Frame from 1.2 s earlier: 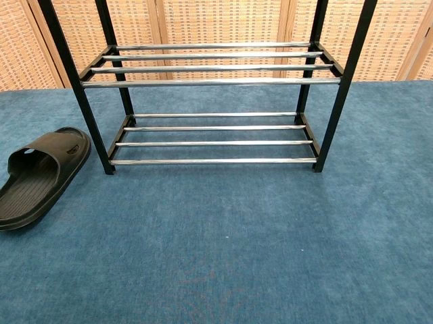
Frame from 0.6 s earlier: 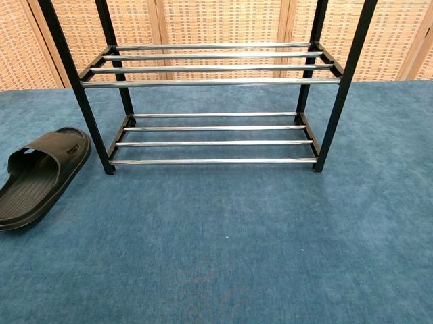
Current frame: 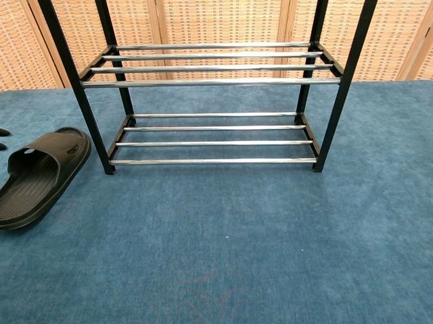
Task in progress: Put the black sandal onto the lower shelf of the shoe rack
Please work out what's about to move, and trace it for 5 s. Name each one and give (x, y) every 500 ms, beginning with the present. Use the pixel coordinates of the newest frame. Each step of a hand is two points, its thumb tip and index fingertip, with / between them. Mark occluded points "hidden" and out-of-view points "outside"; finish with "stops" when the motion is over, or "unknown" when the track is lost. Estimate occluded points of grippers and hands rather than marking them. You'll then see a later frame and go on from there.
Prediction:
black sandal: (41, 178) (41, 178) (41, 178) (38, 180) (34, 184) (37, 195) (51, 222) (87, 245) (122, 205) (122, 183) (132, 158)
five-fingered robot hand: (0, 169)/(7, 148) (5, 188)/(55, 181) (16, 189)/(71, 194) (17, 191)/(65, 200) (15, 193)/(55, 205) (4, 220)/(49, 229) (1, 271)/(42, 279) (15, 304)/(72, 312) (60, 246)/(116, 258) (62, 226)/(119, 235) (86, 192)/(135, 201)

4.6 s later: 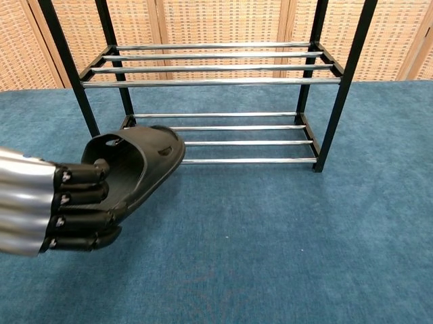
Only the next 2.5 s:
black sandal: (124, 177) (134, 154) (144, 138) (154, 137) stops
five-fingered robot hand: (64, 219)/(121, 229) (92, 186)/(138, 194) (113, 162)/(156, 169) (127, 161)/(183, 163) (119, 169)/(186, 173) (18, 198)/(107, 165)

